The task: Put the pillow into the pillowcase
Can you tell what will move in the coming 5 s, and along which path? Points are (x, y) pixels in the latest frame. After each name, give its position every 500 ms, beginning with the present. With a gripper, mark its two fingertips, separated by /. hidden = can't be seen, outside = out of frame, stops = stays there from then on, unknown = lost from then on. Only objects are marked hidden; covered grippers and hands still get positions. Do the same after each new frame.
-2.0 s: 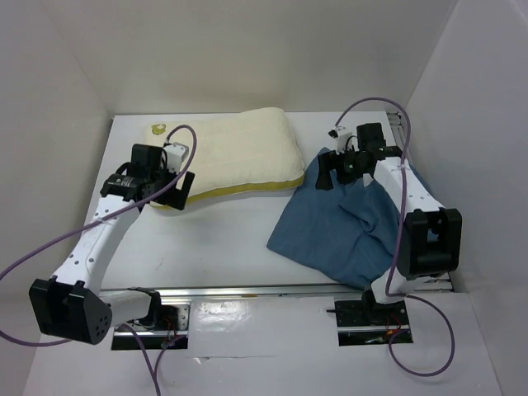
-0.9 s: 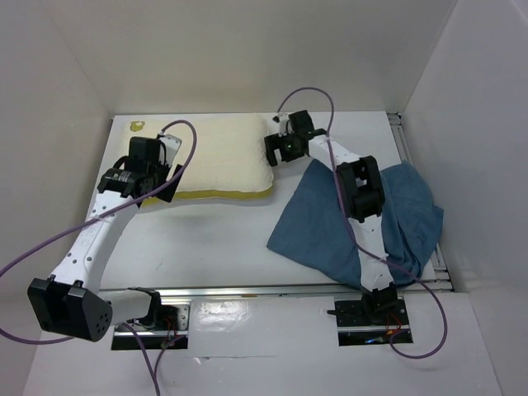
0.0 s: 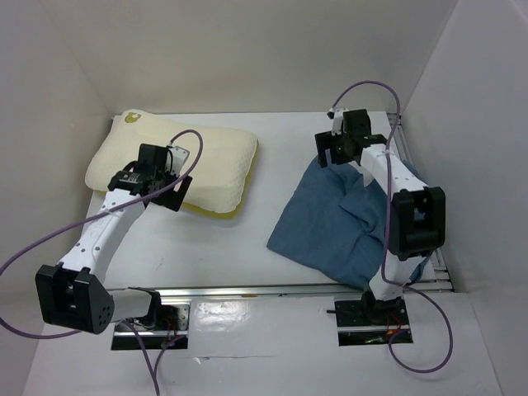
blue pillowcase: (357, 221) (356, 219) (349, 208) (331, 208) (330, 208) (330, 208) (330, 208) (330, 207) (330, 194) (335, 181) (337, 176)
robot's left gripper: (149, 191)/(176, 202) (150, 186)/(177, 196) (151, 187)/(177, 198) (158, 189)/(184, 200) (208, 183)/(224, 197) (252, 186)/(252, 186) (272, 192)/(272, 192) (274, 195)/(274, 195) (270, 204)/(270, 204) (270, 212)/(270, 212) (278, 202)/(281, 206)
robot's right gripper: (320, 162)/(343, 157) (343, 177)/(357, 175) (333, 161)/(333, 161) (296, 166)/(311, 158) (342, 151)/(347, 149) (359, 192)/(359, 192) (359, 206)/(359, 206) (362, 209)/(362, 209) (362, 186)/(362, 186) (368, 152)/(368, 152) (352, 160)/(367, 160)

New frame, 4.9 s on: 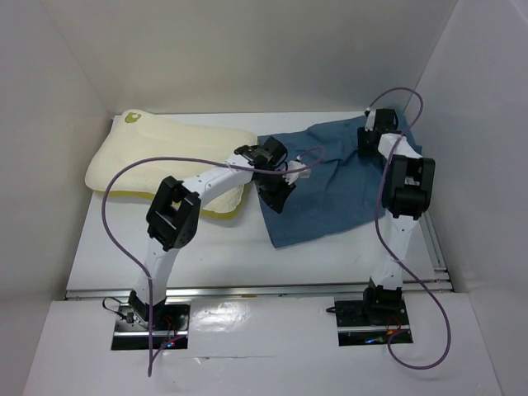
robot's left gripper: (279, 209)/(280, 212) (253, 175)/(260, 182) (178, 163)/(191, 166) (169, 174)/(182, 177) (168, 175)/(181, 177) (168, 177)/(180, 179) (168, 180)/(180, 181) (170, 179)/(181, 180) (171, 178)/(182, 179) (173, 179)/(184, 180) (176, 176)/(186, 178)
robot's right gripper: (359, 154)/(369, 154) (322, 150)/(333, 146) (282, 191)/(293, 186) (260, 192)/(271, 185) (260, 188)/(270, 183) (255, 185)/(265, 180) (261, 183)/(263, 182) (264, 183)/(269, 181) (262, 187)/(267, 185) (265, 186)/(271, 183) (268, 185)/(268, 185)

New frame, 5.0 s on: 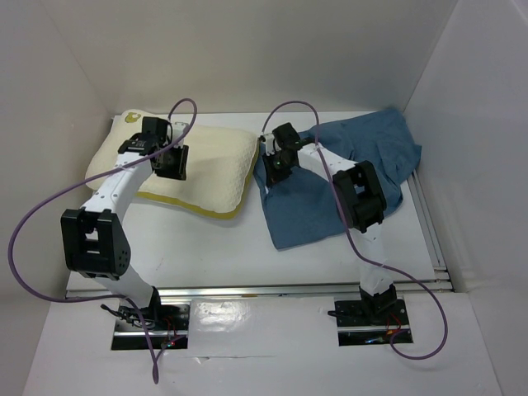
robot's left gripper: (176, 176)/(186, 178) (180, 177)/(190, 179) (184, 174)/(193, 176) (183, 175)/(193, 177) (183, 177)/(192, 178) (180, 176)/(203, 181) (188, 157)/(207, 172) (181, 140)/(191, 162) (193, 152)/(197, 171) (196, 167)/(198, 186) (201, 172)/(201, 172)
robot's right gripper: (268, 185)/(268, 185) (282, 173)/(282, 173) (292, 175)/(293, 175) (284, 181)/(290, 180) (277, 187)/(283, 185) (287, 186)/(287, 186) (294, 170)/(294, 170) (293, 173)/(293, 173) (293, 174)/(293, 174) (295, 177)/(295, 177) (296, 177)/(296, 177)

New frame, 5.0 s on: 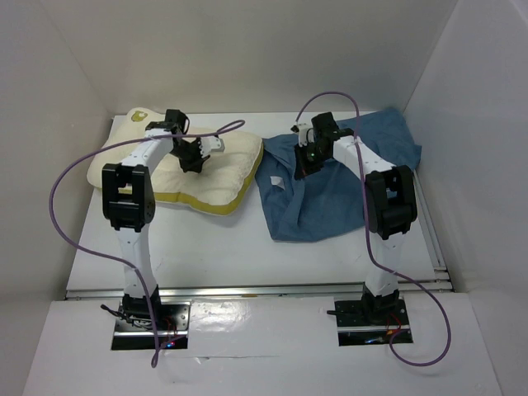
cream pillow with yellow trim: (178, 165) (174, 181) (182, 187) (199, 188) (213, 189) (217, 188) (217, 180) (217, 168) (215, 164) (213, 162) (212, 158)
robot's left gripper: (201, 172)/(201, 172) (185, 187)/(185, 187) (195, 188)/(195, 188) (213, 187)/(213, 187) (224, 192)/(224, 192) (227, 192)/(227, 192) (231, 179)/(231, 179) (230, 165)/(230, 165) (235, 162)/(235, 162) (237, 161)/(237, 161) (233, 149)/(233, 149)
robot's right gripper: (296, 177)/(296, 177) (297, 173)/(297, 173) (294, 161)/(294, 161) (295, 164)/(295, 164) (293, 164)/(293, 164) (292, 163)/(292, 163) (290, 171)/(290, 171) (287, 173)/(287, 173) (280, 177)/(280, 177) (271, 182)/(271, 182) (264, 180)/(264, 180)

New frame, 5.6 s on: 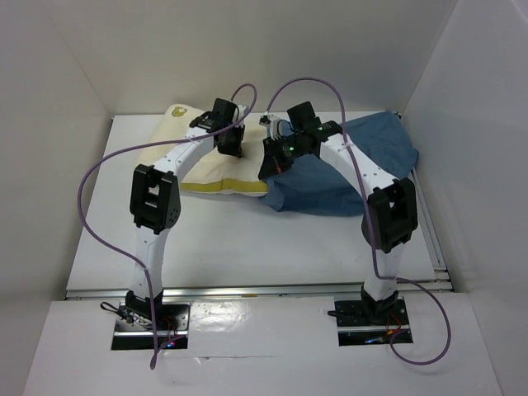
cream pillow with yellow trim: (211, 154) (220, 160) (224, 164) (224, 164) (224, 164) (226, 164) (231, 160) (238, 153) stops
blue pillowcase: (339, 165) (341, 169) (346, 172) (346, 172) (346, 172) (347, 170) (350, 165) (351, 158) stops
robot's left gripper: (241, 156)/(241, 156) (250, 167)/(263, 169) (226, 170)/(247, 170) (212, 182)/(227, 203) (217, 187)/(223, 213) (236, 173)/(241, 195) (256, 188)/(256, 188) (262, 172)/(262, 172) (257, 174)/(257, 174) stops
robot's right gripper: (259, 178)/(259, 178) (256, 175)/(261, 173) (270, 179)/(286, 170) (288, 205)/(304, 196) (291, 210)/(308, 205) (289, 213)/(307, 210) (292, 213)/(311, 209) (311, 208)/(331, 203) (311, 198)/(323, 194) (304, 192)/(315, 189) (306, 192)/(306, 192)

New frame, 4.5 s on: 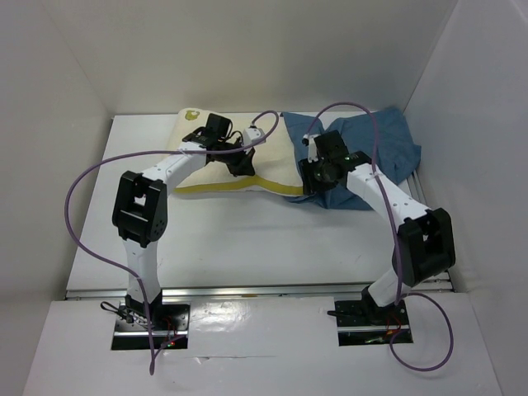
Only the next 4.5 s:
cream pillow with yellow trim: (235, 153) (235, 153) (233, 151) (234, 150) (233, 148) (229, 147) (228, 149) (227, 166) (228, 178) (229, 180)
blue pillowcase: (351, 158) (351, 158) (349, 161) (348, 167) (350, 169) (346, 172) (342, 181) (337, 210) (335, 218) (335, 216)
robot's left gripper: (254, 173)/(254, 173) (253, 173)/(253, 173) (252, 170)/(252, 170) (253, 168)/(253, 168) (249, 163)/(249, 163) (243, 159)/(243, 159) (248, 162)/(248, 162) (243, 190)/(243, 190) (233, 200)/(242, 204) (224, 178)/(238, 188)
robot's right gripper: (304, 192)/(315, 189) (306, 192)/(306, 192) (281, 179)/(281, 179) (274, 187)/(274, 187) (284, 192)/(284, 192) (272, 178)/(272, 178) (257, 189)/(257, 189) (251, 182)/(254, 180) (274, 160)/(294, 152) (299, 171)/(311, 169)

